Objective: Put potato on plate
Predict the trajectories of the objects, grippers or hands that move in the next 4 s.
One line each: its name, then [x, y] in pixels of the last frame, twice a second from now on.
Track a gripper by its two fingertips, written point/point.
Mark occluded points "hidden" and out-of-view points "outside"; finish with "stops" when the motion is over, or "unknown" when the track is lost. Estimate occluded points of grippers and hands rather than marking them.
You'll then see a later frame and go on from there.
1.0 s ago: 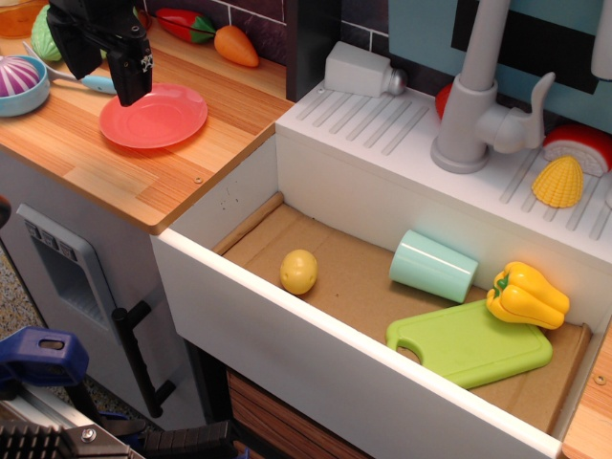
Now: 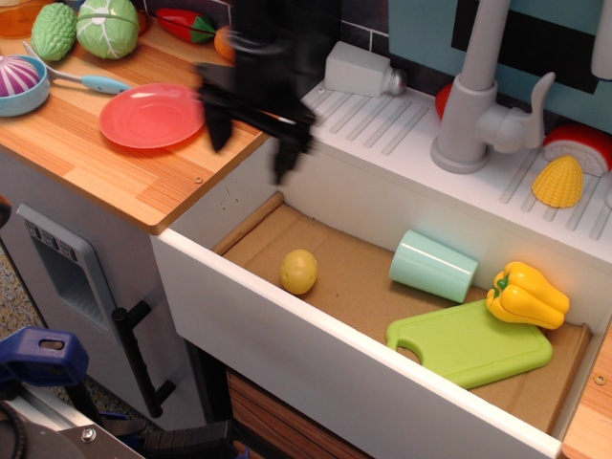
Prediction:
yellow potato: [298, 272] [298, 272] [299, 272] [292, 257] [279, 232] [253, 196] [177, 119] [145, 87] [139, 100]
black robot gripper: [217, 150]/[279, 183] [281, 206]/[343, 234] [284, 248]/[344, 271] [277, 251]/[332, 272] [257, 234]/[308, 252] [226, 204]/[274, 222] [154, 127]/[199, 147] [125, 94]/[166, 115] [117, 93]/[163, 120]

